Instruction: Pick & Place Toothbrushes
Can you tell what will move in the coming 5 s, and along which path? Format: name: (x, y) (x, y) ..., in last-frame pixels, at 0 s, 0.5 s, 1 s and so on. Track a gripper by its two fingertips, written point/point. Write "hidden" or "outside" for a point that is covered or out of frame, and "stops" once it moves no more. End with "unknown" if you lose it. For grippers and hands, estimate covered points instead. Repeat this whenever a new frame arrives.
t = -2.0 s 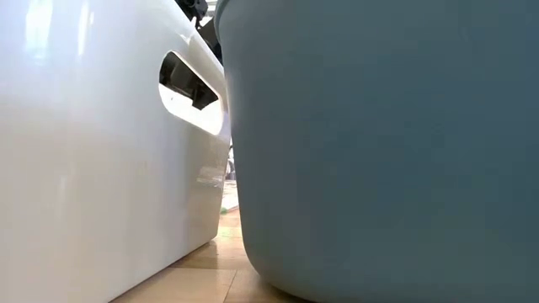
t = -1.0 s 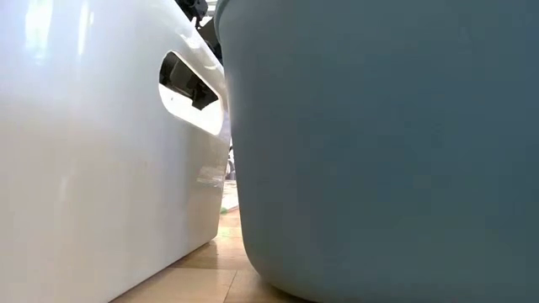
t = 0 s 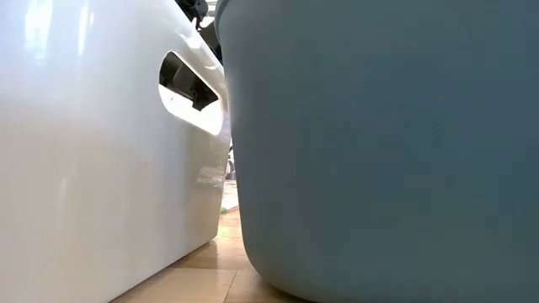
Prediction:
black robot gripper: (253, 173)/(274, 164) (252, 175)/(273, 167) (251, 177)/(272, 168) (250, 179)/(270, 172) (248, 183)/(266, 178) (253, 182)/(263, 178) (254, 181)/(261, 178) (253, 183)/(259, 180) (184, 157)/(192, 156) outside outside

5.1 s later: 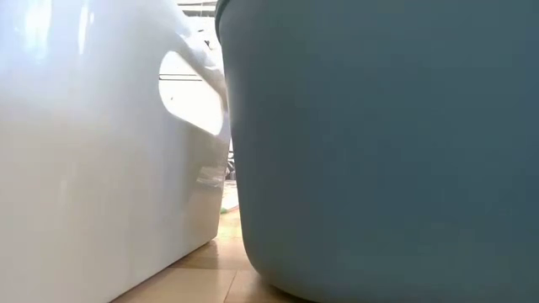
white plastic bin: (101, 136) (101, 136) (101, 136) (108, 141) (119, 146) (128, 148) stops
blue-grey plastic bin: (387, 147) (387, 147) (387, 147) (390, 147) (401, 147) (412, 146) stops
black robot gripper: outside outside (269, 93)/(282, 88) (279, 123)/(291, 118) (292, 135)/(305, 130) outside outside outside outside outside outside

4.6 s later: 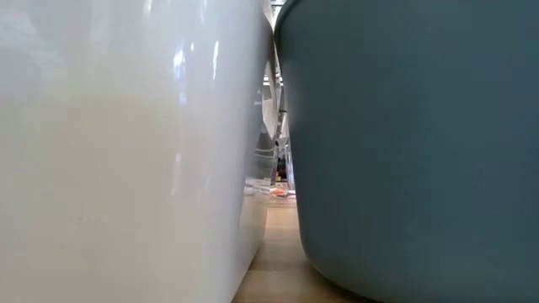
black robot gripper: outside outside outside outside outside outside outside outside (275, 141)/(307, 143) (275, 152)/(310, 156) (275, 185)/(312, 187)

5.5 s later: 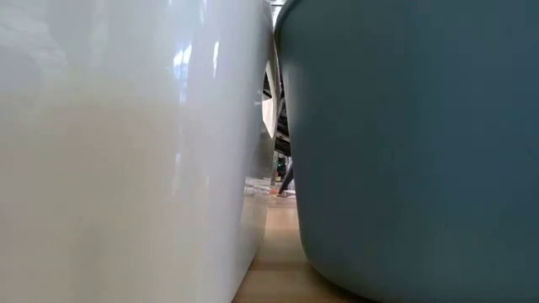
black robot gripper: (278, 194)/(313, 194) (271, 185)/(305, 190) (296, 178)/(317, 176) (306, 174)/(323, 169) outside outside outside (269, 187)/(302, 187) (266, 183)/(293, 182) outside outside

